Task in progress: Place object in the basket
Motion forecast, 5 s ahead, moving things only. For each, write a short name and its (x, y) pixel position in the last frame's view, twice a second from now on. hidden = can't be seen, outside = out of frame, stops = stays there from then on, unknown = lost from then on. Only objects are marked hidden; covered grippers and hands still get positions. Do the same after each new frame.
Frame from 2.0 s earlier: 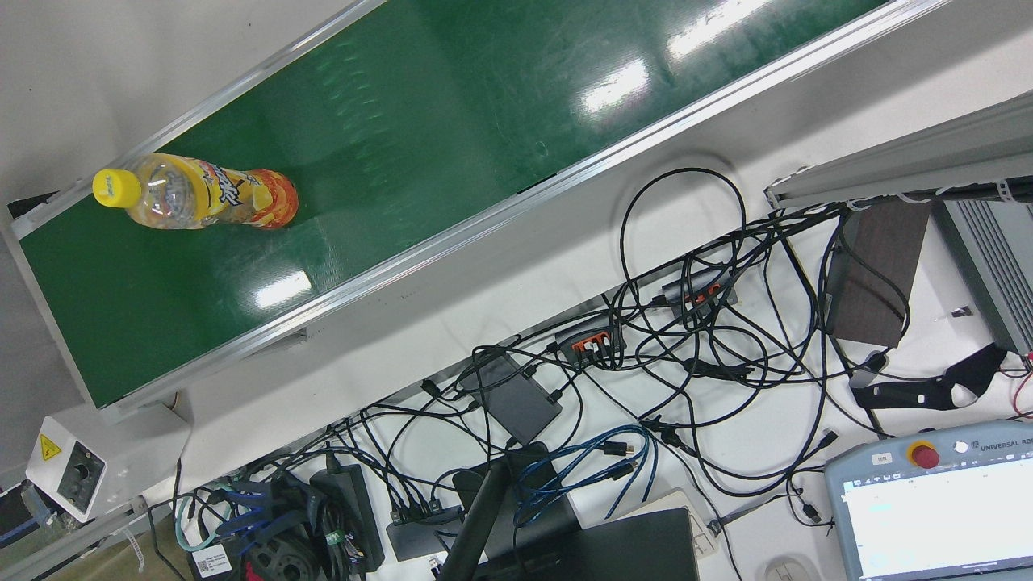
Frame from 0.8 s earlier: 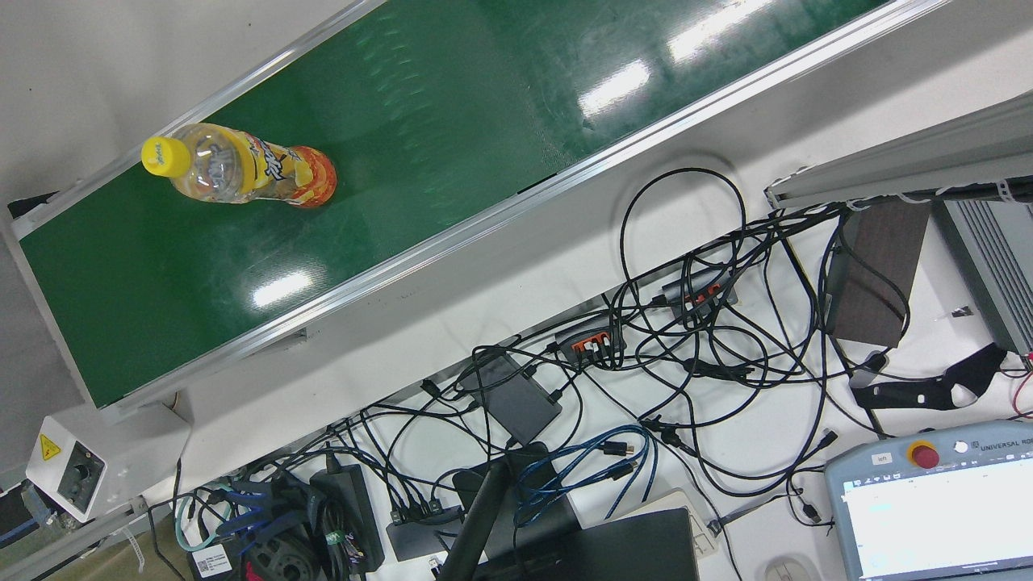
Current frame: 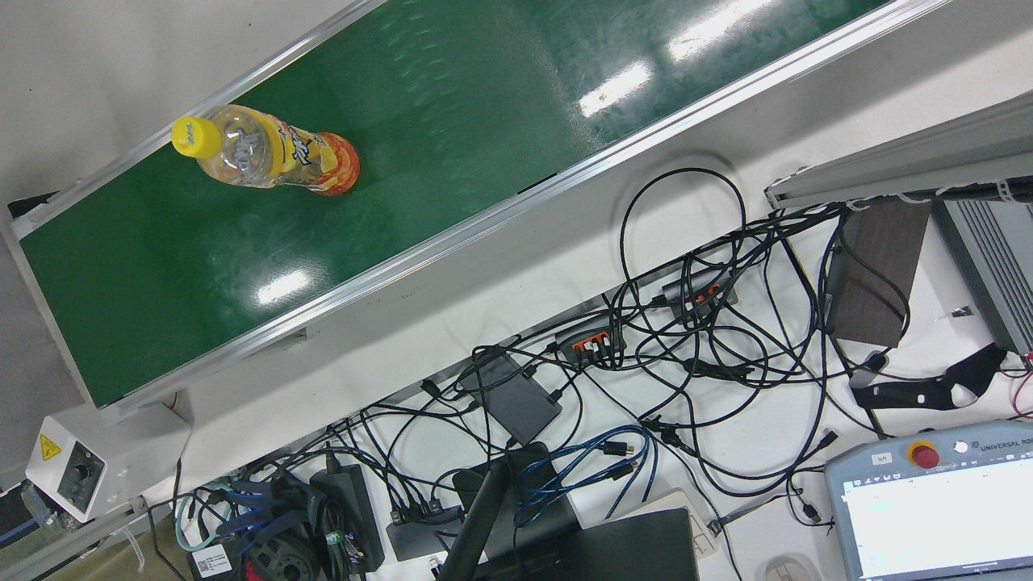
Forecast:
iced tea bottle with yellow cap: (268, 150) (287, 138) (306, 126) (325, 115) (344, 103) (365, 90) (386, 77) (408, 65) (430, 53) (452, 42) (475, 33)

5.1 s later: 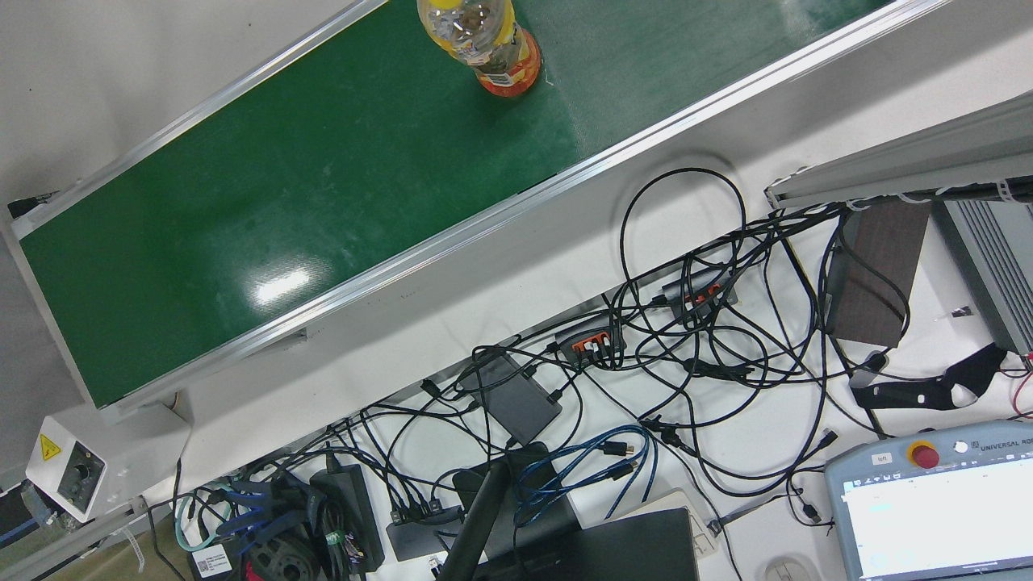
iced tea bottle with yellow cap: (481, 31) (506, 26) (531, 20) (556, 16) (580, 13) (604, 10) (625, 7) (641, 5) hidden hidden hidden

